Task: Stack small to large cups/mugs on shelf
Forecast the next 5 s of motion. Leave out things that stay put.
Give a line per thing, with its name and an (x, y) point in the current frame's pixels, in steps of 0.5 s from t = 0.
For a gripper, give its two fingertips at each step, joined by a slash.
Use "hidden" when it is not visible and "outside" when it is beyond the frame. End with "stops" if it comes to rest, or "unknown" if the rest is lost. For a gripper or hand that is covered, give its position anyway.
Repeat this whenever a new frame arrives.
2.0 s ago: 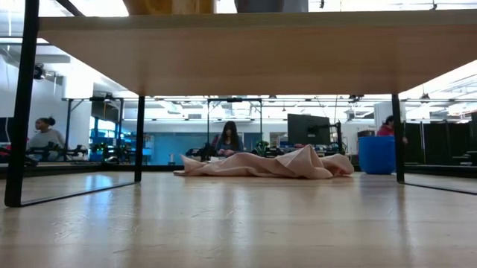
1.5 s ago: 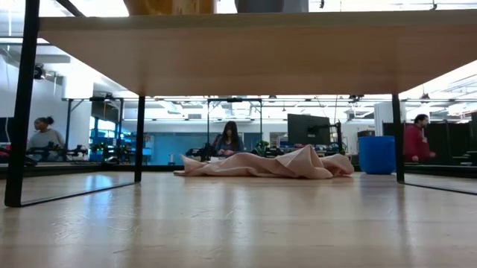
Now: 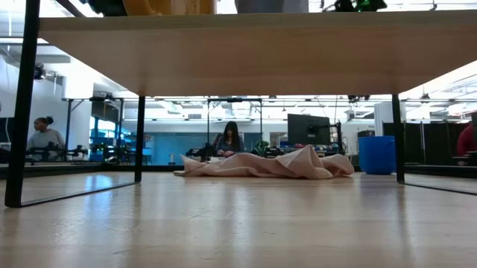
blue mug: (379, 155) (379, 155) (379, 155) (379, 154) (378, 137) (373, 103) (353, 3) (378, 2) (398, 2) (387, 2) (382, 2)
right gripper: (353, 101)/(367, 100) (354, 122)/(368, 121) (355, 141)/(369, 140) (360, 150)/(370, 149) (359, 131)/(362, 130) (353, 95)/(357, 95) outside outside outside outside outside

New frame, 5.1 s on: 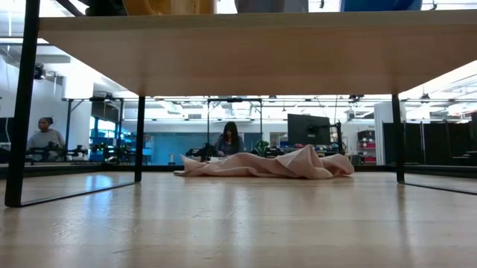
left gripper: outside outside outside outside outside outside outside outside outside (73, 58)/(79, 57) (82, 78)/(89, 76)

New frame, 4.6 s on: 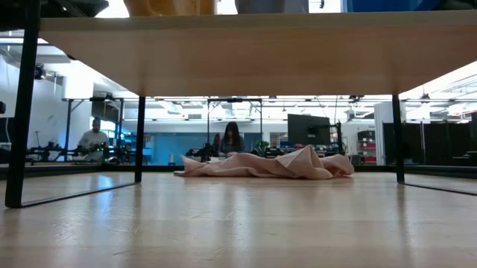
left gripper: (73, 58)/(79, 57) (84, 82)/(91, 81) (88, 83)/(96, 81) (84, 73)/(92, 71) outside outside outside outside outside outside outside

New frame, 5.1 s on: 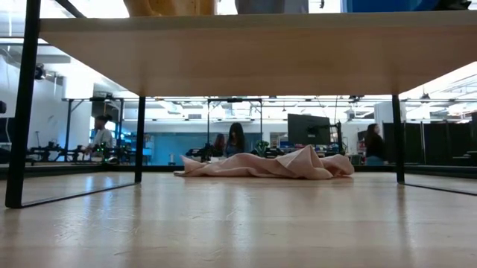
left gripper: outside outside outside outside outside outside (75, 67)/(83, 65) (75, 74)/(83, 72) (77, 89)/(84, 87) (75, 100)/(83, 100) (75, 100)/(83, 100)

